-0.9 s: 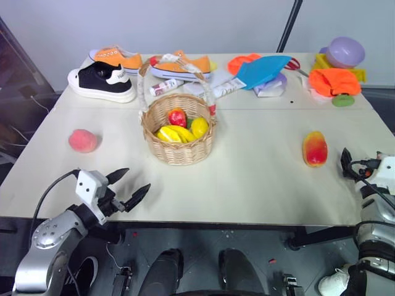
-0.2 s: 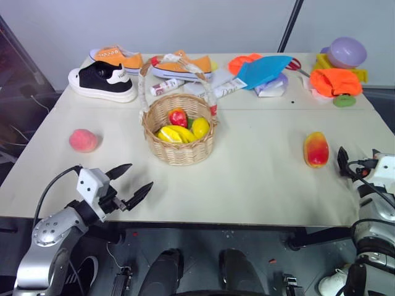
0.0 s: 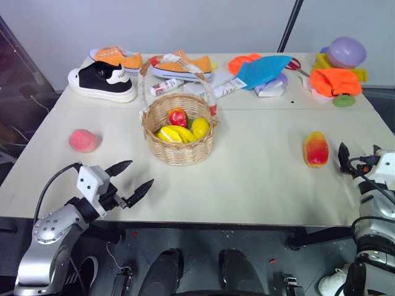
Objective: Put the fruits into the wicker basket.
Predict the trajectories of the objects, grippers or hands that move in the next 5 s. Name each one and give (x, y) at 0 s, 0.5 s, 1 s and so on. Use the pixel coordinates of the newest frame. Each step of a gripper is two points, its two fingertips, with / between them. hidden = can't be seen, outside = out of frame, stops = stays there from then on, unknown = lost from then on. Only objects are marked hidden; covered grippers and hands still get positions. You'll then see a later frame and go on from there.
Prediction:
red and yellow mango: (315, 149) (315, 149) (315, 149) (315, 149) (322, 148) (326, 141) (273, 138) (206, 127) (181, 118) (189, 123) (186, 121)
left gripper: (133, 160)/(154, 179) (134, 158)/(154, 178) (140, 152)/(159, 175) (153, 154)/(168, 182) (157, 158)/(171, 186) (156, 159)/(171, 186) (140, 151)/(158, 175) (125, 144)/(147, 164) (113, 142)/(137, 159) (97, 140)/(121, 149) (66, 134)/(86, 128)
right gripper: (342, 142)/(375, 145) (298, 121)/(327, 112) (298, 129)/(328, 121) (304, 139)/(333, 133) (306, 147)/(335, 141) (309, 146)/(337, 140) (260, 151)/(281, 137) (196, 142)/(215, 125) (169, 130)/(189, 112) (177, 135)/(193, 109) (219, 168)/(227, 133)

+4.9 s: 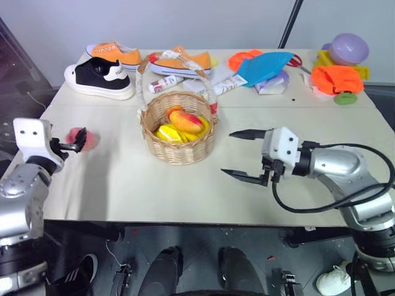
red and yellow mango: (186, 121) (186, 121) (186, 121) (186, 121) (186, 121) (186, 122) (186, 123) (186, 125) (187, 126) (242, 122) (316, 120)
pink peach: (83, 141) (80, 139) (80, 138) (86, 133) (122, 117) (165, 104) (164, 109) (163, 114) (167, 113) (228, 106) (307, 102)
wicker basket: (179, 123) (179, 123) (179, 123) (179, 123) (179, 123) (179, 123) (179, 123) (179, 123) (183, 121) (243, 117) (318, 116)
left gripper: (65, 134)/(85, 128) (68, 134)/(91, 132) (70, 135)/(94, 136) (74, 131)/(99, 134) (110, 115)/(136, 119) (147, 102)/(176, 108) (123, 120)/(150, 132) (100, 138)/(125, 155) (101, 137)/(126, 155) (137, 130)/(156, 152) (175, 127)/(187, 152)
right gripper: (221, 170)/(229, 134) (211, 162)/(221, 128) (206, 157)/(217, 123) (208, 153)/(220, 120) (218, 144)/(233, 114) (225, 133)/(245, 109) (214, 122)/(235, 103) (204, 111)/(225, 97) (211, 107)/(221, 102) (278, 109)/(287, 107) (360, 116)/(368, 115)

